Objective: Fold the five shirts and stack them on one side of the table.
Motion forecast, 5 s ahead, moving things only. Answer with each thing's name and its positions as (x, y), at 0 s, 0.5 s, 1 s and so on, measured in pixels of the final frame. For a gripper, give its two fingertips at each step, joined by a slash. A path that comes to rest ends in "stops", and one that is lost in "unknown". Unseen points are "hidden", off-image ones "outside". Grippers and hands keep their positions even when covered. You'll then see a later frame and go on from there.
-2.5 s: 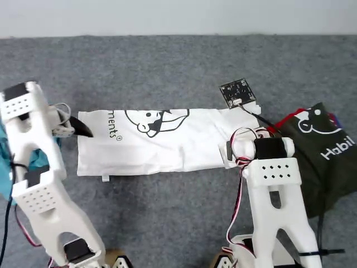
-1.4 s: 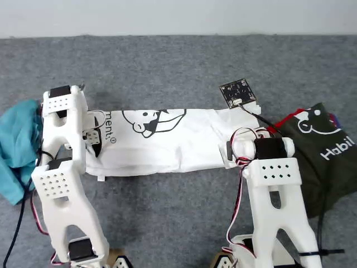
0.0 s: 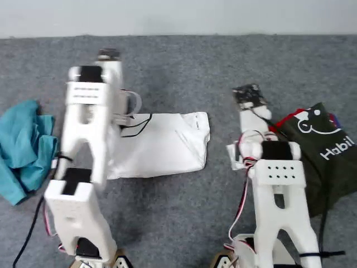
white printed shirt: (143, 143) (153, 143) (162, 142) (167, 142) (168, 142) (170, 143) (173, 144) (173, 145) (170, 144) (165, 142) (165, 142)
left gripper: (122, 128)/(117, 128) (154, 135)/(149, 134) (186, 141)/(181, 140) (201, 146)/(195, 142) (206, 149)/(195, 144) (210, 153)/(196, 145) (188, 128)/(172, 123) (165, 119)/(145, 121) (155, 122)/(131, 124) (143, 116)/(119, 115) (142, 98)/(113, 99)
right gripper: (243, 152)/(251, 151) (252, 153)/(260, 152) (261, 154)/(270, 154) (263, 154)/(272, 154) (261, 154)/(270, 154) (258, 154)/(267, 153) (258, 154)/(267, 153) (258, 154)/(267, 153) (258, 154)/(267, 153) (258, 154)/(267, 153) (233, 149)/(247, 146)

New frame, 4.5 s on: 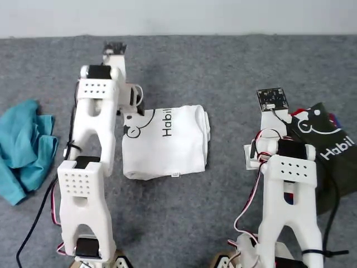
white printed shirt: (165, 142) (165, 142) (165, 142) (165, 142) (166, 141) (173, 134) (238, 112) (292, 116) (312, 130) (316, 140) (321, 150)
left gripper: (143, 116)/(119, 115) (142, 98)/(113, 99) (148, 104)/(118, 104) (148, 104)/(118, 104) (148, 104)/(118, 104) (148, 104)/(118, 104) (148, 105)/(118, 104) (148, 111)/(120, 109) (148, 114)/(121, 112) stops
right gripper: (258, 154)/(267, 153) (233, 149)/(247, 146) (195, 141)/(211, 134) (196, 145)/(210, 139) (200, 142)/(205, 140) (211, 129)/(216, 127) (264, 111)/(269, 111) (316, 128)/(320, 130) (339, 151)/(343, 155) (344, 168)/(349, 174) (348, 185)/(354, 192)

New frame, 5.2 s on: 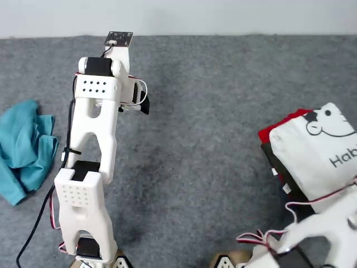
white printed shirt: (322, 155) (322, 155) (319, 155) (316, 154) (314, 152) stops
left gripper: (148, 114)/(121, 112) (139, 113)/(112, 112) (132, 120)/(106, 121) (129, 126)/(104, 126) (121, 125)/(95, 127) (35, 140)/(12, 152) (15, 156)/(1, 169) (10, 176)/(2, 180) (21, 142)/(11, 148) (39, 121)/(24, 127) (52, 134)/(30, 144)
right gripper: (350, 192)/(356, 200) (334, 167)/(342, 174) (307, 151)/(315, 155) (291, 146)/(299, 149) (295, 152)/(302, 155) (302, 160)/(310, 164) (302, 160)/(310, 164) (302, 160)/(310, 164) (299, 162)/(307, 165) stops

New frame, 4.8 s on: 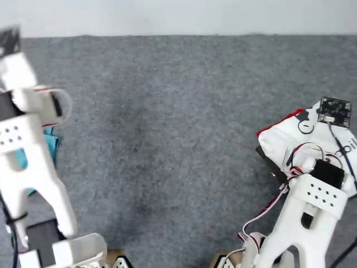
teal shirt: (22, 150) (22, 150) (22, 149) (23, 148) (30, 147) (77, 140) (125, 134) (113, 142) (114, 146) (112, 146) (111, 147)
left gripper: (56, 119)/(36, 126) (36, 147)/(16, 158) (27, 155)/(13, 164) (24, 160)/(15, 164) (34, 147)/(28, 149) (87, 107)/(82, 108) (120, 101)/(110, 100) (88, 134)/(72, 133) (85, 150)/(71, 150) (84, 158)/(66, 159) (75, 165)/(53, 170)
right gripper: (297, 162)/(305, 166) (296, 163)/(303, 167) (294, 163)/(302, 167) (292, 163)/(300, 166) (287, 162)/(295, 165) (280, 162)/(288, 164) (279, 162)/(287, 165) (279, 163)/(287, 166) (278, 165)/(285, 168) stops

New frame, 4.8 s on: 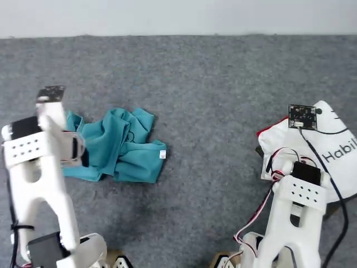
teal shirt: (111, 147) (111, 147) (111, 147) (111, 145) (111, 141) (126, 131) (131, 122) (126, 119) (126, 118) (127, 131) (128, 133)
left gripper: (87, 166)/(65, 169) (56, 164)/(36, 173) (68, 165)/(51, 172) (72, 153)/(60, 158) (75, 118)/(68, 120) (119, 88)/(113, 87) (111, 60)/(102, 57) (81, 51)/(71, 46) (79, 51)/(69, 47) (89, 64)/(82, 61) (91, 67)/(84, 63)
right gripper: (277, 166)/(285, 168) (275, 166)/(283, 169) (273, 166)/(281, 169) (273, 166)/(281, 169) (273, 166)/(281, 169) (264, 165)/(272, 166) (251, 164)/(258, 164) (266, 165)/(274, 165) (265, 158)/(274, 158) (302, 162)/(310, 165) (323, 168)/(329, 173)

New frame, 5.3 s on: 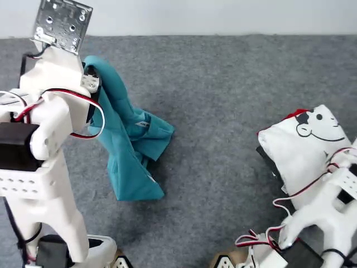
teal shirt: (128, 133) (128, 136) (128, 138) (128, 139) (127, 140) (127, 140) (128, 140) (172, 107) (185, 132) (182, 137) (179, 132)
left gripper: (91, 67)/(84, 64) (94, 72)/(87, 69) (96, 75)/(89, 73) (97, 78)/(91, 76) (99, 82)/(92, 79) (99, 82)/(93, 79) (99, 82)/(92, 79) (101, 83)/(81, 81) (97, 95)/(73, 94) (103, 116)/(80, 114) (112, 138)/(90, 135)
right gripper: (334, 171)/(339, 178) (336, 158)/(342, 164) (306, 159)/(312, 161) (226, 181)/(234, 175) (146, 203)/(156, 189) (139, 208)/(147, 196) (147, 197)/(150, 192) (213, 113)/(218, 111) (201, 135)/(206, 132) (184, 150)/(189, 147) (174, 154)/(178, 151)

